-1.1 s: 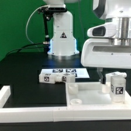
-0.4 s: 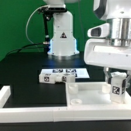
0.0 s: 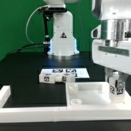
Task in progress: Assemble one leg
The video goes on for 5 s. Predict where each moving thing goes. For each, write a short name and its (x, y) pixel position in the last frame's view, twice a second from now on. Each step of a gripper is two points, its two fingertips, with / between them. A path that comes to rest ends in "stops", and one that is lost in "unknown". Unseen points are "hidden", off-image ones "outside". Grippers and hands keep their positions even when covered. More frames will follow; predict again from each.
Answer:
gripper: (112, 84)/(118, 86) (114, 83)/(117, 86) (108, 83)/(126, 88) (106, 84)/(130, 87) (110, 86)/(128, 87) (112, 86)/(121, 88) (116, 85)/(119, 88) (118, 85)/(118, 88) (111, 84)/(127, 89) (108, 85)/outside (111, 86)/(129, 89)

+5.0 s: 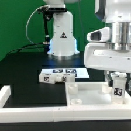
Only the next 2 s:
gripper: (111, 86)/(129, 89) (114, 86)/(122, 89) (118, 86)/(119, 89) (118, 86)/(118, 90) (123, 75)/(125, 81)

